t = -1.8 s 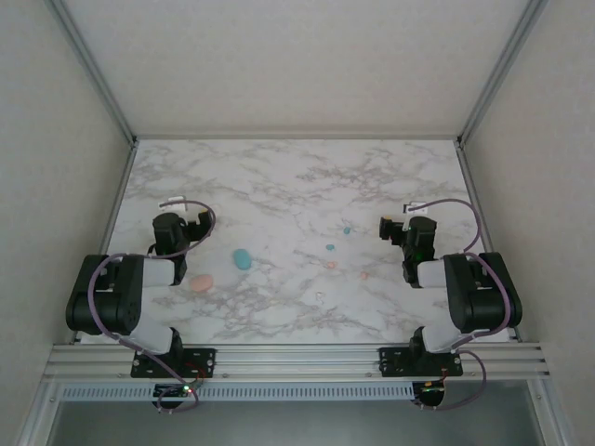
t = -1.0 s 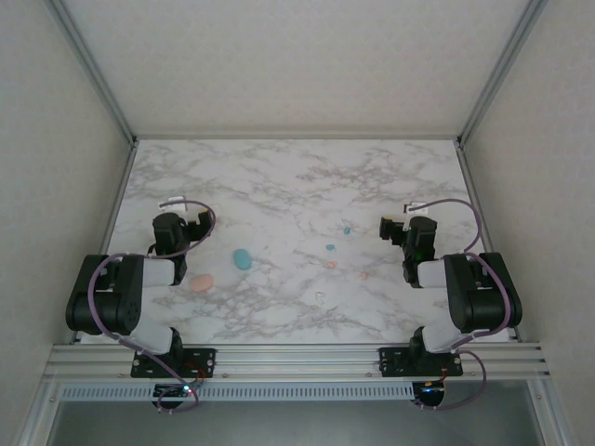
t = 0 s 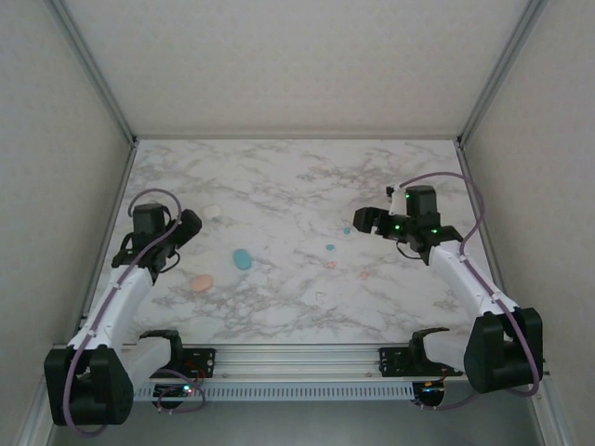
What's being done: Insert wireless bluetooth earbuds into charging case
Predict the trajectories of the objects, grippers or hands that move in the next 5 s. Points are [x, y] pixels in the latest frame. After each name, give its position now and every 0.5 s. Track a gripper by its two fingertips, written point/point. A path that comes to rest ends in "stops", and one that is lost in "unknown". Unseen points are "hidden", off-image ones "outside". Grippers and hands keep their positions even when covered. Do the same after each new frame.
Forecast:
blue earbud charging case: [242, 259] [242, 259] hidden hidden hidden hidden hidden [270, 268] [273, 258] [279, 244] [284, 230]
left gripper: [188, 217]/[196, 226] [217, 229]/[224, 239] [192, 231]/[201, 242] [181, 232]/[190, 244] [186, 231]/[195, 243] [192, 229]/[202, 241] [196, 228]/[206, 240] [203, 228]/[213, 240] [223, 226]/[230, 238] [253, 222]/[253, 233] [284, 217]/[276, 229]
right gripper: [358, 227]/[362, 216] [310, 253]/[311, 240] [255, 262]/[261, 246] [234, 266]/[245, 252] [252, 274]/[257, 260] [264, 280]/[265, 264] [266, 282]/[268, 263] [269, 279]/[272, 260] [272, 269]/[278, 251] [277, 255]/[285, 238] [281, 241]/[293, 225]

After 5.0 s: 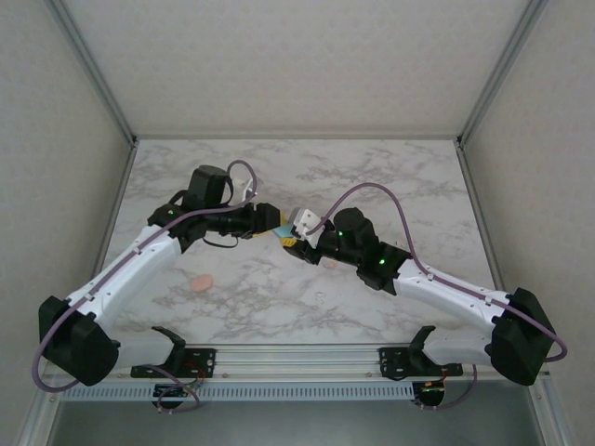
blue earbud charging case: [284, 230] [285, 221] [287, 212] [288, 206] [287, 205] [286, 204] [285, 203] [286, 204] stops
left gripper: [284, 217]/[276, 229] [284, 210]/[276, 222] [284, 202]/[277, 215] [284, 198]/[277, 211] [284, 197]/[276, 211] [282, 196]/[275, 211] [281, 195]/[275, 211] [278, 197]/[278, 219] [274, 199]/[281, 226] [272, 200]/[284, 230] [276, 198]/[286, 226]
right gripper: [281, 241]/[293, 225] [289, 233]/[301, 213] [297, 226]/[310, 201] [297, 220]/[308, 193] [289, 217]/[297, 194] [288, 216]/[295, 196] [288, 215]/[295, 195] [289, 215]/[295, 196] stops

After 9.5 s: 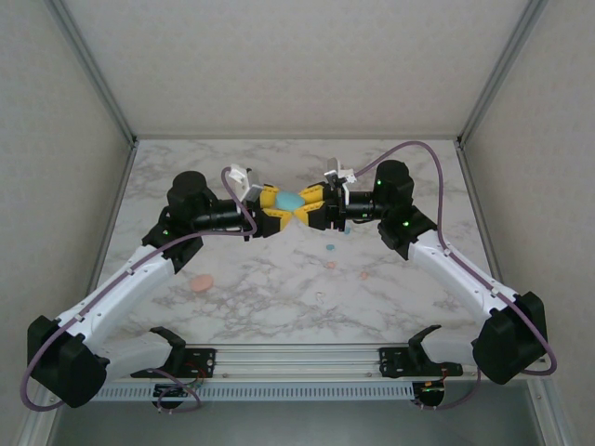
blue earbud charging case: [289, 202] [290, 203] [291, 204] [292, 205] [291, 207] [291, 206] [289, 204] [281, 203] [275, 203] stops
left gripper: [279, 190]/[292, 214] [279, 192]/[293, 215] [280, 194]/[295, 216] [280, 197]/[296, 217] [282, 200]/[296, 221] [280, 202]/[294, 221] [278, 203]/[291, 221] [268, 203]/[285, 220] [263, 204]/[281, 220] stops
right gripper: [293, 212]/[298, 193] [294, 214]/[301, 195] [295, 215]/[303, 197] [295, 215]/[304, 198] [293, 210]/[301, 196] [296, 201]/[301, 193] [310, 191]/[313, 187] [349, 212]/[342, 205] [347, 231]/[331, 225] [342, 232]/[326, 229] [348, 232]/[334, 230]

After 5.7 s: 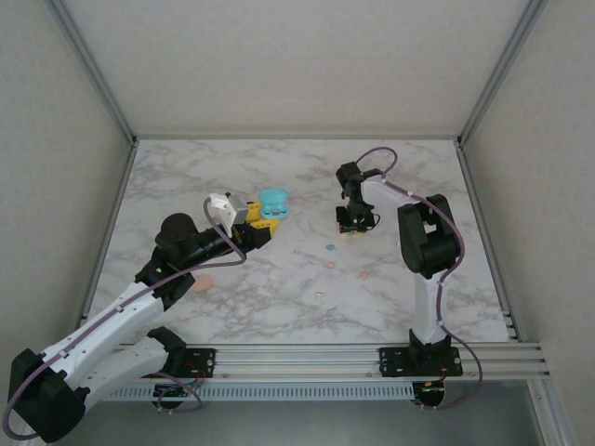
blue earbud: [350, 232] [363, 258] [358, 256] [354, 260] [353, 261] [353, 261] [350, 261] [347, 260] [347, 260] [345, 265] [343, 268]
right gripper: [355, 233]/[344, 233] [368, 259]/[356, 259] [359, 251]/[345, 250] [354, 255]/[339, 254] [362, 254]/[342, 252] [360, 261]/[340, 259] [356, 264]/[336, 261] [350, 259]/[333, 254] [353, 256]/[335, 253] [352, 264]/[336, 261] [352, 265]/[336, 263]

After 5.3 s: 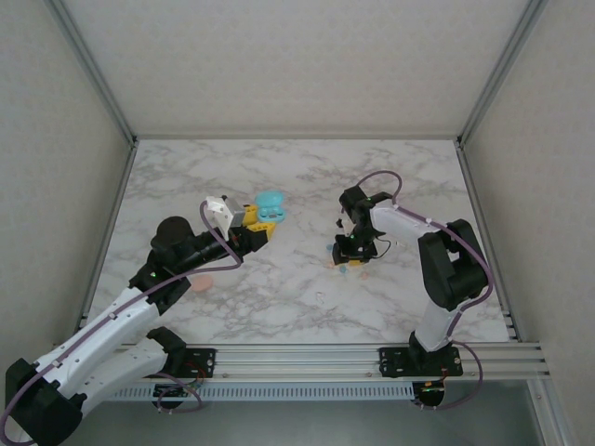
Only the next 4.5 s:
blue earbud charging case: [269, 206] [269, 206] [269, 206] [269, 205] [269, 205] [271, 206] [281, 207] [286, 208] stops
blue earbud: [342, 269] [342, 269] [342, 269] [342, 269] [343, 268] [341, 262] [329, 231] [312, 211] [306, 206] [305, 204]
left gripper: [257, 206]/[275, 224] [257, 206]/[275, 224] [257, 206]/[275, 223] [257, 206]/[275, 223] [257, 206]/[275, 223] [259, 207]/[277, 223] [269, 208]/[286, 224] [273, 207]/[290, 225] stops
right gripper: [353, 265]/[337, 264] [351, 266]/[336, 266] [349, 267]/[336, 267] [349, 267]/[338, 269] [349, 267]/[339, 268] [346, 261]/[337, 261] [330, 231]/[327, 226] [315, 212]/[309, 204] [310, 206]/[303, 199] [309, 204]/[302, 197]

